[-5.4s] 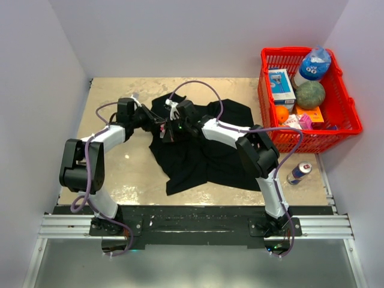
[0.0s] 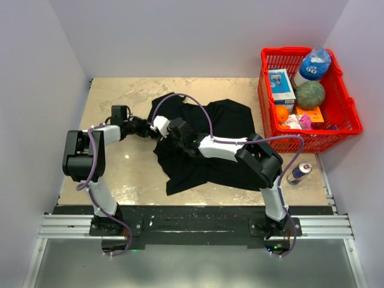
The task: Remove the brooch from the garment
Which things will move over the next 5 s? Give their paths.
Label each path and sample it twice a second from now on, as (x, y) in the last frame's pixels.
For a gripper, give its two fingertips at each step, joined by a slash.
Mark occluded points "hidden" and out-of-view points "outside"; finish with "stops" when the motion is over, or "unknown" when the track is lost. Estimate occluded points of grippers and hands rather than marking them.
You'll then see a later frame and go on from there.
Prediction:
robot's left gripper: (162, 128)/(162, 127) (161, 128)/(161, 128) (162, 131)/(162, 130) (159, 134)/(160, 134) (161, 141)/(161, 141) (165, 142)/(165, 141) (166, 131)/(167, 131) stops
robot's right gripper: (167, 143)/(173, 134) (165, 134)/(171, 125) (170, 131)/(175, 122) (168, 117)/(173, 109) (173, 147)/(177, 137) (166, 149)/(170, 138) (168, 143)/(172, 132) (166, 142)/(170, 132) (169, 143)/(170, 137) (169, 136)/(169, 136) (165, 131)/(165, 131)

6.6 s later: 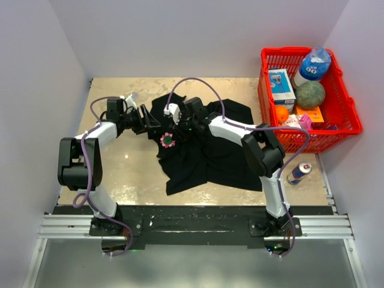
pink flower brooch with green centre: (167, 140) (168, 140) (168, 141) (168, 141) (169, 142) (170, 144) (172, 146) (172, 146) stops
robot's left gripper: (152, 129)/(160, 125) (151, 140)/(157, 138) (157, 135)/(161, 134) (164, 135)/(168, 134) (168, 136)/(168, 136) (172, 139)/(172, 139) stops
robot's right gripper: (172, 139)/(174, 135) (172, 138)/(173, 134) (174, 142)/(175, 139) (172, 142)/(173, 139) (174, 142)/(174, 142) (179, 150)/(179, 150) (182, 147)/(183, 143) (177, 148)/(179, 142) (176, 148)/(177, 143) (176, 145)/(176, 144) (176, 152)/(177, 152)

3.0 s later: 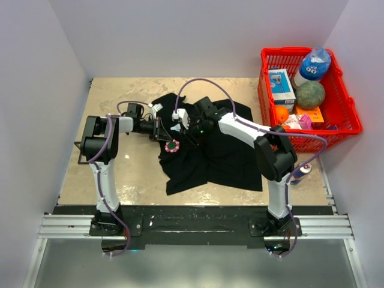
pink flower brooch with green centre: (172, 146) (172, 146) (171, 147) (171, 148) (170, 148) (170, 149) (169, 150) (169, 150) stops
robot's left gripper: (172, 140)/(172, 140) (172, 140)/(172, 140) (172, 140)/(172, 140) (172, 140)/(172, 140) (172, 137)/(172, 137) (173, 144)/(173, 144) (172, 143)/(175, 143) (154, 141)/(155, 141) (157, 150)/(157, 150) (160, 151)/(160, 151) (157, 149)/(157, 149)
robot's right gripper: (183, 149)/(184, 145) (177, 147)/(179, 142) (176, 148)/(177, 143) (176, 145)/(176, 144) (176, 152)/(176, 152) (177, 154)/(177, 154) (178, 155)/(178, 155) (176, 157)/(176, 156) (173, 158)/(173, 158) stops

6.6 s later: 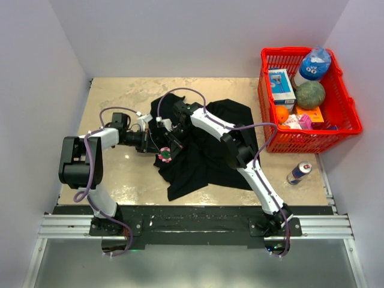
pink flower brooch with green centre: (166, 154) (166, 152) (167, 150) (168, 148) (169, 146) (170, 145) (171, 145) (172, 144) (173, 144) (175, 143) (176, 142)
robot's left gripper: (160, 152)/(160, 152) (164, 153)/(164, 153) (169, 152)/(171, 153) (169, 148)/(172, 148) (153, 138)/(157, 140) (157, 147)/(161, 146) (170, 144)/(170, 144) (174, 144)/(174, 144) (176, 141)/(176, 141) (160, 122)/(164, 128) (159, 131)/(164, 135)
robot's right gripper: (172, 159)/(172, 159) (172, 159)/(172, 159) (172, 159)/(172, 159) (169, 159)/(173, 157) (170, 155)/(177, 148) (171, 151)/(179, 146) (172, 150)/(179, 147) (172, 150)/(179, 147) (174, 146)/(180, 146) (180, 144)/(184, 143) (183, 136)/(190, 130)

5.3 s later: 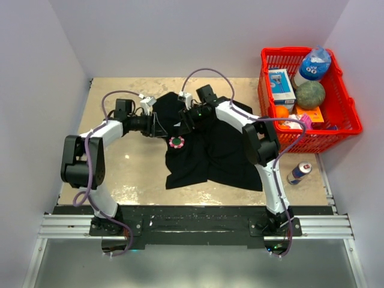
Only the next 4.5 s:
pink flower brooch with green centre: (176, 142) (174, 144) (175, 144) (171, 140) (169, 148) (172, 167) stops
robot's left gripper: (163, 133)/(167, 134) (168, 139)/(174, 139) (172, 142)/(172, 142) (163, 129)/(163, 129) (164, 156)/(164, 156) (157, 150)/(163, 145) (142, 149)/(148, 158) (153, 151)/(157, 164) (169, 152)/(169, 169) (176, 157)/(174, 171)
robot's right gripper: (179, 134)/(184, 130) (175, 141)/(180, 138) (175, 141)/(181, 138) (177, 133)/(185, 129) (184, 132)/(192, 128) (189, 142)/(194, 138) (166, 153)/(169, 147) (173, 160)/(174, 155) stops

